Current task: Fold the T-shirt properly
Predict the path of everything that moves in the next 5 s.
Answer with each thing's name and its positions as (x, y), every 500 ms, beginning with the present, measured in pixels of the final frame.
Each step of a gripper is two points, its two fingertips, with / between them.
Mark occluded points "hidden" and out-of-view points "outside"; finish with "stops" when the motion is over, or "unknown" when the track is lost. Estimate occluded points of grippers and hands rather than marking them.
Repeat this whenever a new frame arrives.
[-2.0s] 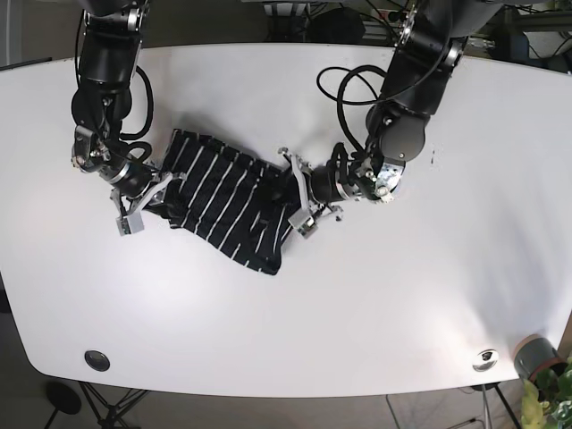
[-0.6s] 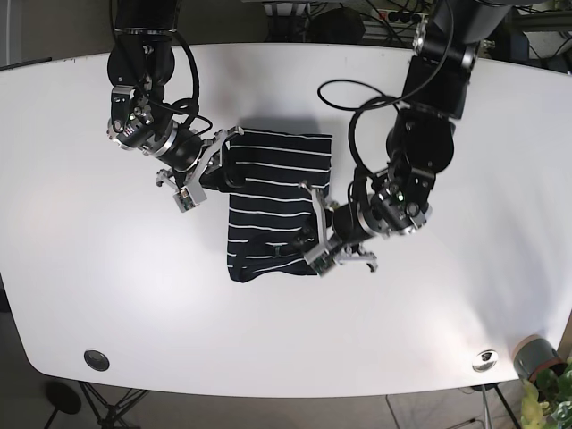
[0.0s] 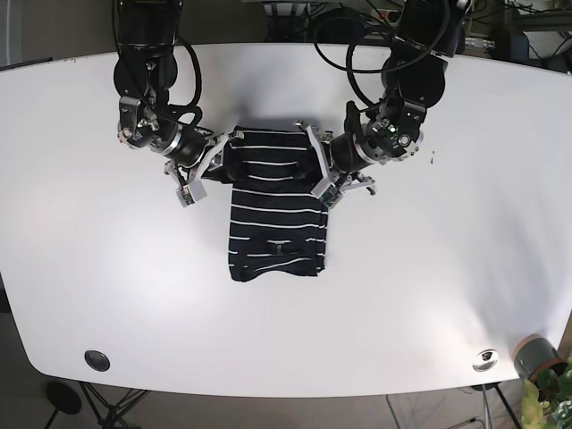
navy white-striped T-shirt: (279, 204) (280, 205) (280, 205) (280, 205) (278, 207) (326, 217) (429, 214) (536, 195) (558, 170) (556, 174) (556, 174)
black T-shirt with lion print: hidden hidden hidden hidden hidden hidden hidden hidden hidden (181, 344) (270, 225)
robot's left gripper: (310, 185)/(303, 179) (325, 190)/(317, 184) (328, 244)/(291, 234) (300, 244)/(247, 227) (299, 222)/(252, 204) (336, 217)/(293, 200) (464, 219)/(424, 205) (556, 189)/(520, 179) outside/(551, 159) outside/(541, 182) (521, 216)/(478, 205)
robot's right gripper: (241, 177)/(233, 180) (239, 183)/(232, 186) (226, 197)/(218, 200) (188, 202)/(180, 204) (184, 203)/(176, 204) (184, 207)/(176, 208) (184, 207)/(175, 209) (184, 207)/(176, 209) (183, 206)/(175, 208) (182, 206)/(173, 208) (168, 204)/(160, 207)

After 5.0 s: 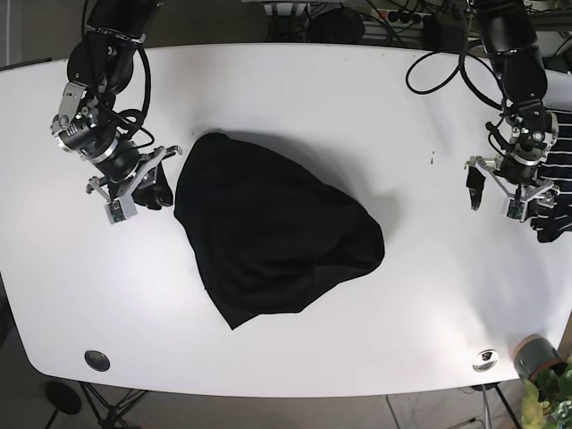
black T-shirt with lion print: (270, 225) (270, 225) (270, 225) (270, 225) (270, 225) (270, 225) (270, 225) (274, 227) (275, 225) (254, 261) (227, 308)
robot's left gripper: (521, 216)/(478, 205) (499, 218)/(455, 206) (454, 231)/(407, 217) (450, 232)/(402, 225) (439, 228)/(391, 223) (438, 209)/(389, 203) (437, 198)/(389, 192) (437, 198)/(389, 192) (434, 200)/(387, 194) (434, 200)/(387, 194) (424, 216)/(375, 208)
robot's right gripper: (168, 204)/(160, 207) (169, 199)/(160, 201) (177, 224)/(147, 231) (179, 257)/(152, 260) (191, 285)/(166, 284) (202, 285)/(176, 283) (243, 278)/(217, 277) (234, 277)/(221, 277) (230, 273)/(227, 273) (233, 301)/(230, 302) (224, 358)/(220, 360)

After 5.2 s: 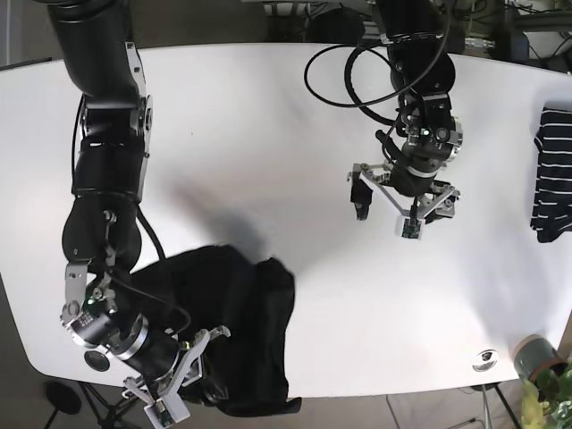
black T-shirt with lion print: (216, 326) (204, 385) (231, 365) (231, 328) (232, 292) (232, 260) (232, 250) stops
robot's left gripper: (415, 231)/(365, 224) (399, 272)/(347, 263) (389, 272)/(337, 260) (397, 268)/(346, 256) (401, 257)/(351, 245) (429, 245)/(379, 237) (440, 243)/(391, 234) (438, 240)/(389, 230) (434, 241)/(386, 232) stops
robot's right gripper: (222, 396)/(218, 398) outside outside (246, 376)/(243, 378) (235, 280)/(222, 285) (242, 208)/(216, 216) (236, 197)/(207, 206) (158, 214)/(131, 216) (149, 209)/(117, 209) (158, 214)/(125, 218) (202, 190)/(169, 202)

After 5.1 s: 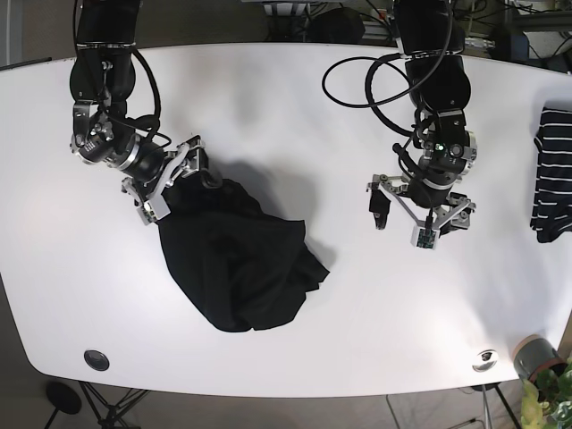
black T-shirt with lion print: (232, 250) (232, 250) (232, 250) (234, 251) (238, 253) (248, 287) (251, 325) (254, 344) (259, 343) stops
robot's left gripper: (433, 239)/(384, 230) (434, 239)/(386, 230) (434, 239)/(386, 230) (433, 239)/(385, 230) (435, 239)/(387, 231) (439, 233)/(389, 225) (439, 215)/(388, 205) (437, 214)/(387, 205) (427, 232)/(375, 220) (391, 238)/(342, 222) (335, 245)/(290, 229)
robot's right gripper: (215, 186)/(183, 199) (230, 171)/(197, 191) (229, 171)/(197, 188) (215, 179)/(212, 180) (219, 191)/(216, 193) (215, 294)/(212, 296) (222, 413)/(219, 416) outside outside stops

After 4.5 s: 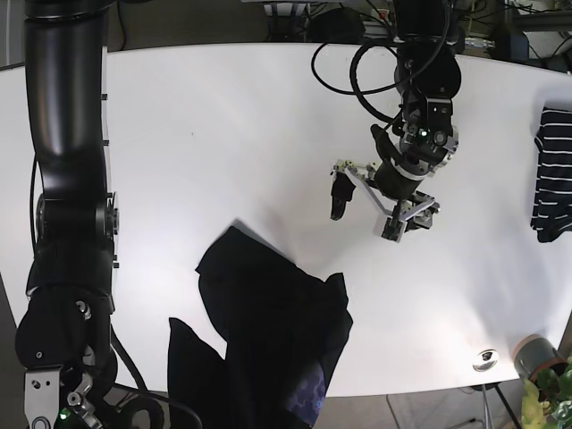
black T-shirt with lion print: (264, 341) (261, 341) (259, 341) (258, 341) (255, 345) (255, 345) (256, 345) (269, 330) (287, 297) (307, 290) (339, 332)
robot's left gripper: (391, 238)/(342, 222) (335, 245)/(290, 229) (265, 237)/(228, 208) (256, 252)/(219, 225) (270, 261)/(233, 235) (262, 254)/(247, 244) (262, 245)/(260, 244) (342, 224)/(341, 224) (431, 212)/(430, 212) (469, 213)/(468, 213) (522, 294)/(521, 294)

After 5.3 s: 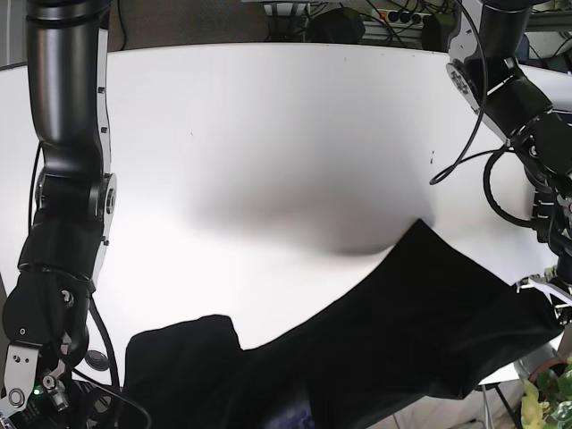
navy white-striped T-shirt: (556, 174) (556, 174) (556, 174) (556, 174) (556, 174) (556, 174) (556, 174) (555, 175) (554, 175) (562, 224) (563, 248)
black T-shirt with lion print: (357, 357) (375, 375) (317, 326) (304, 253) (310, 236) (316, 219) (322, 202) stops
robot's left gripper: (564, 331)/(562, 331) outside outside (559, 235)/(558, 235) (539, 177)/(539, 177) (530, 159)/(529, 159) (521, 160)/(520, 160) (506, 177)/(505, 177) (506, 205)/(488, 202) (494, 211)/(476, 207) (488, 217)/(471, 212)
robot's right gripper: outside outside (117, 403)/(114, 404) (107, 300)/(104, 300) (108, 224)/(106, 224) (113, 188)/(110, 188) (110, 169)/(108, 169) (122, 161)/(103, 159) (124, 187)/(87, 187) (131, 208)/(92, 214) (130, 237)/(90, 245)

